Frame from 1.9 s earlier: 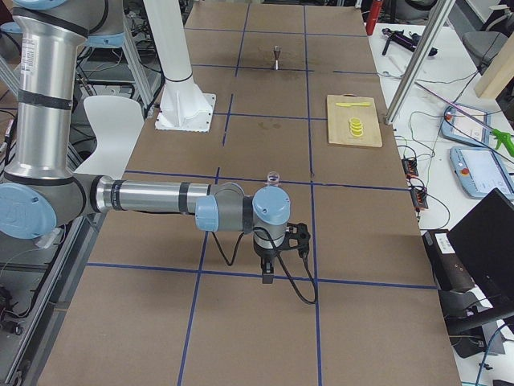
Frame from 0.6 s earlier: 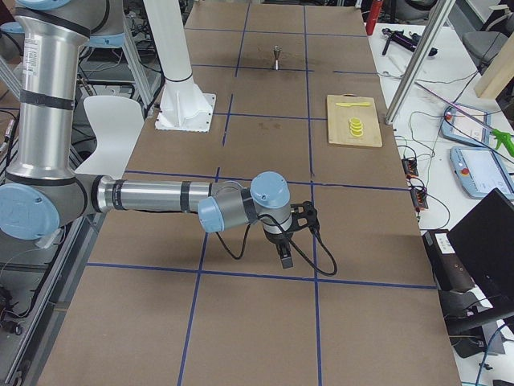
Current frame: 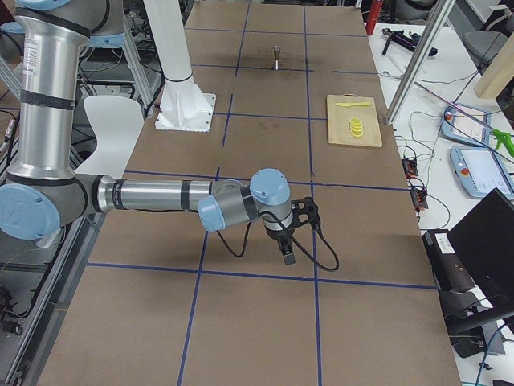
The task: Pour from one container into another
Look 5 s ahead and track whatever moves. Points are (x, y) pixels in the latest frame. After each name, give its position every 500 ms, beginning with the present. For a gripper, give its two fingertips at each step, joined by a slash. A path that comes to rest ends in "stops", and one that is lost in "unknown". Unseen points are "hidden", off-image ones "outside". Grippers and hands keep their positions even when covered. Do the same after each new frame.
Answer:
robot's left gripper: outside outside (300, 3)/(292, 9) (297, 13)/(290, 18) (294, 26)/(289, 31) (287, 36)/(283, 42) (280, 43)/(275, 49) (279, 51)/(275, 58) (279, 54)/(275, 62) (280, 57)/(277, 63) (279, 60)/(276, 65)

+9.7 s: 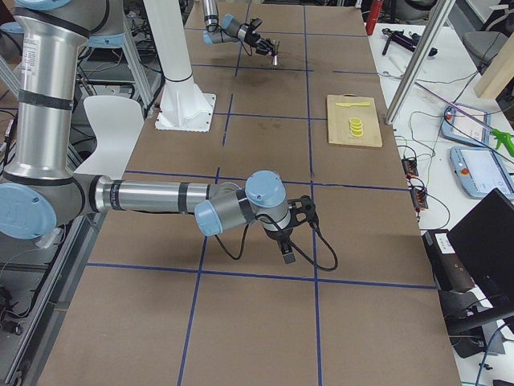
steel jigger: (275, 53) (275, 57) (280, 65) (288, 77) (284, 84) (280, 92) stops
robot's left gripper: (276, 56)/(274, 58) (274, 60)/(271, 62) (280, 68)/(276, 69) (293, 84)/(289, 85) (292, 96)/(288, 97) (281, 99)/(277, 100) (278, 97)/(274, 98) stops
robot's right gripper: (281, 231)/(290, 257) (281, 231)/(289, 257) (283, 230)/(290, 256) (283, 230)/(290, 256) (285, 227)/(291, 253) (291, 213)/(294, 240) (287, 179)/(286, 203) (283, 162)/(280, 181) (275, 155)/(272, 174) (273, 158)/(271, 175) (272, 163)/(271, 179)

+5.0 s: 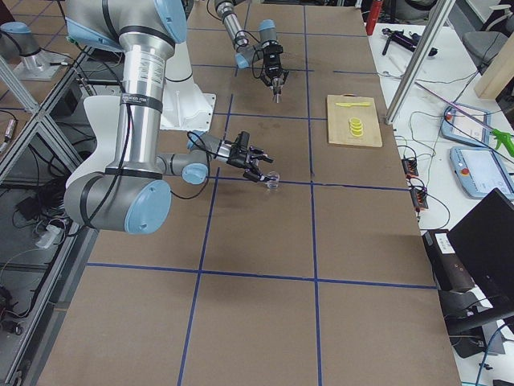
small clear glass cup: (273, 180) (273, 180) (273, 180) (273, 180) (273, 180) (273, 180) (273, 180) (274, 177) (274, 173) (275, 168) (280, 155)
robot's right gripper: (272, 162)/(270, 179) (274, 167)/(272, 182) (275, 173)/(273, 187) (275, 174)/(273, 188) (275, 175)/(273, 189) (276, 174)/(274, 187) (276, 174)/(275, 186) (277, 176)/(275, 186) (278, 176)/(277, 184) (279, 167)/(278, 175) (283, 158)/(282, 166)

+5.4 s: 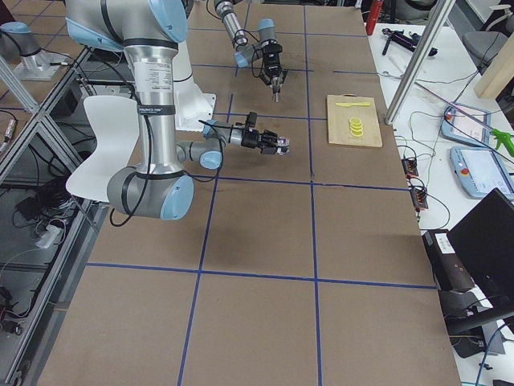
small clear glass cup: (283, 146) (283, 123) (283, 101) (282, 95) (281, 89) (281, 86) (280, 85) stops
robot's right gripper: (287, 145)/(286, 152) (288, 114)/(288, 121) (286, 98)/(287, 104) (285, 87)/(287, 91) (284, 85)/(286, 88) (283, 85)/(285, 87) (280, 85)/(282, 86) (279, 86)/(282, 86) (279, 87)/(282, 86) (280, 87)/(282, 84) (280, 85)/(283, 82)

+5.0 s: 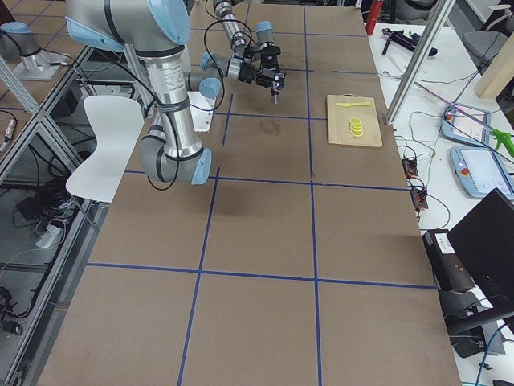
steel jigger: (275, 91) (275, 91) (275, 91) (275, 91) (275, 91) (275, 91) (275, 91) (276, 91) (278, 88) (278, 79) (278, 70)
small clear glass cup: (278, 82) (278, 82) (278, 81) (278, 81) (277, 79) (276, 77) (279, 78) (283, 79) (294, 84) stops
robot's left gripper: (276, 97)/(272, 97) (276, 97)/(272, 97) (276, 97)/(272, 97) (276, 97)/(272, 97) (276, 97)/(272, 97) (276, 96)/(272, 97) (276, 97)/(272, 97) (277, 96)/(272, 97) (279, 94)/(275, 94) (282, 87)/(278, 88) (280, 78)/(276, 79)
robot's right gripper: (280, 85)/(283, 82) (280, 85)/(283, 81) (281, 85)/(283, 80) (281, 85)/(283, 79) (280, 80)/(283, 74) (277, 76)/(280, 75) (277, 76)/(280, 76) (285, 81)/(287, 80) (296, 86)/(298, 85) stops

